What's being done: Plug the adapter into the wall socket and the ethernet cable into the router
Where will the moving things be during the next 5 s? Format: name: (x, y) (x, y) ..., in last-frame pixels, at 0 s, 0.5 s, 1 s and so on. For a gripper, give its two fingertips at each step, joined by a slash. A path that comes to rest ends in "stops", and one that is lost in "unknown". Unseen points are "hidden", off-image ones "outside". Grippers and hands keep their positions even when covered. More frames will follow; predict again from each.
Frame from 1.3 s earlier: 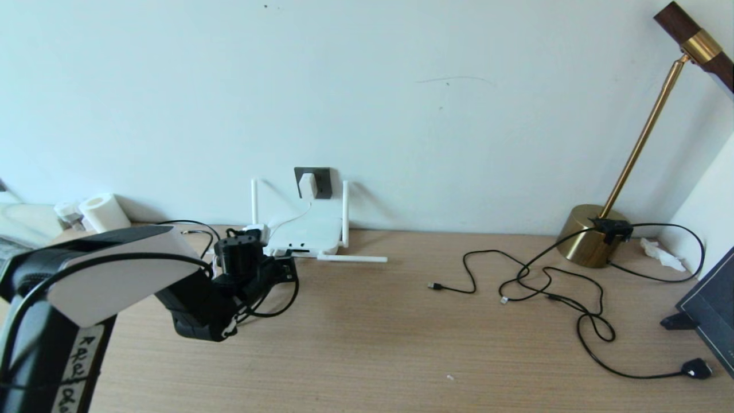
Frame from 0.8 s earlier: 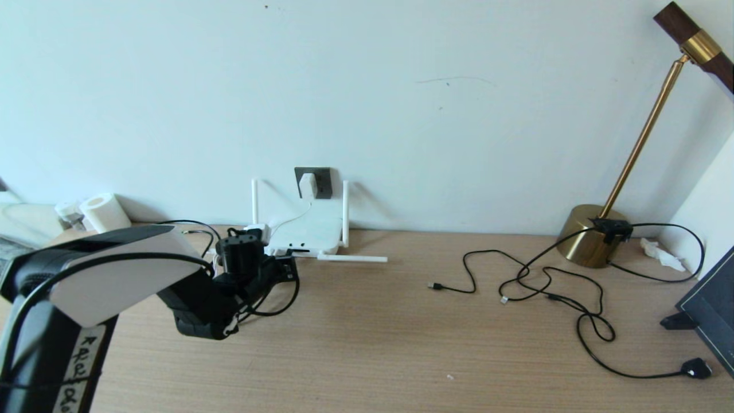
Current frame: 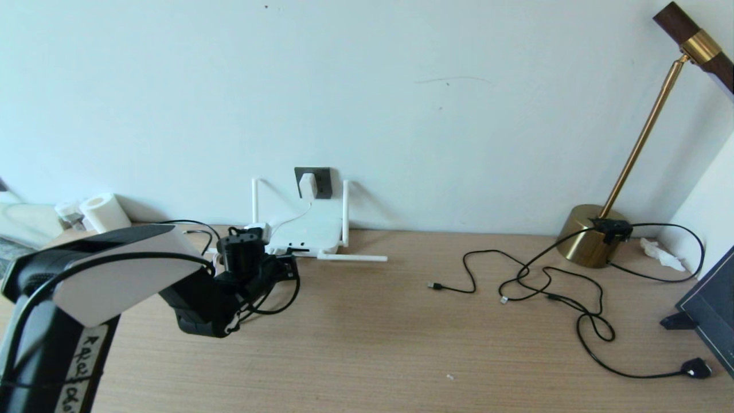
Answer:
robot's left gripper: (294, 246)/(297, 246) (294, 247)/(296, 247) (287, 245)/(303, 245) (279, 246)/(310, 245) (275, 250)/(312, 249) (285, 238)/(317, 239) (305, 258)/(307, 258) (74, 281)/(77, 281) outside outside outside

